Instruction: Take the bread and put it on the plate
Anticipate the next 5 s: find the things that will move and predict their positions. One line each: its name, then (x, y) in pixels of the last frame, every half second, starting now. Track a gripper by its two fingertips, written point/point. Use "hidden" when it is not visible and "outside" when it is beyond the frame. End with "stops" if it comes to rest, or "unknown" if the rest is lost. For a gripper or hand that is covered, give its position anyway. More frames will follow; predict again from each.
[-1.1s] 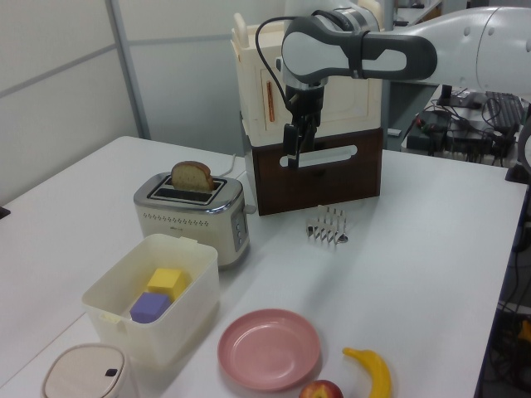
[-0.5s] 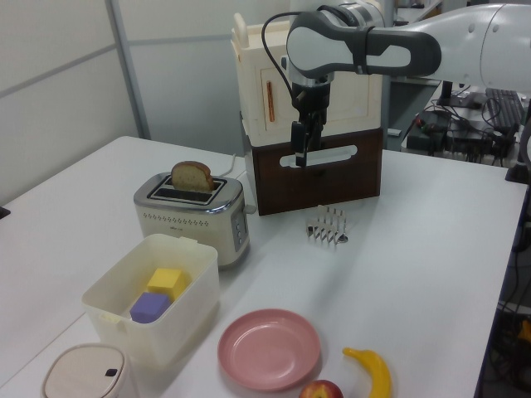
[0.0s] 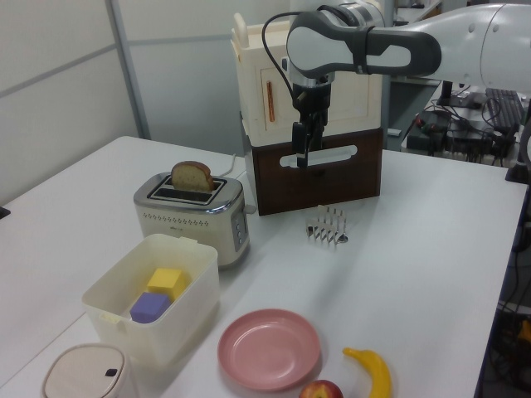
gripper: (317, 149)/(303, 167) (317, 149)/(303, 167) (317, 149)/(303, 167) (317, 149)/(303, 167) (316, 150)/(303, 168) (316, 151)/(303, 169) (294, 145)/(279, 163) (264, 142)/(245, 159) (224, 159)/(199, 173) (216, 170)/(193, 182) (203, 171)/(199, 173)

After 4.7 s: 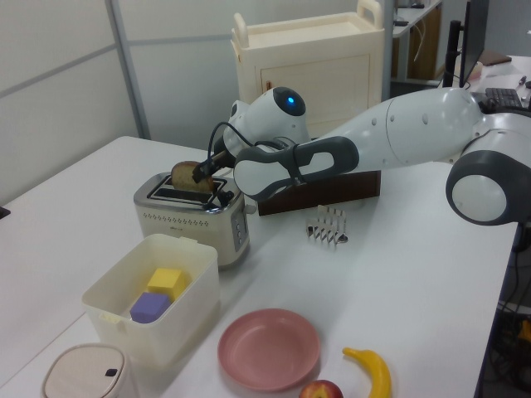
slice of bread: (193, 192) (190, 177) (186, 123) (226, 155) (246, 235) (260, 297) (260, 335) (263, 341) (266, 336) (272, 331) (276, 328)
gripper: (209, 173)/(196, 179) (200, 159)/(197, 161) (198, 103)/(195, 103) (234, 128)/(231, 129) (243, 200)/(240, 201) (248, 266)/(246, 268) (245, 303)/(243, 306) (247, 312)/(245, 315) (254, 302)/(250, 307) (268, 282)/(262, 290) (273, 267)/(258, 291)

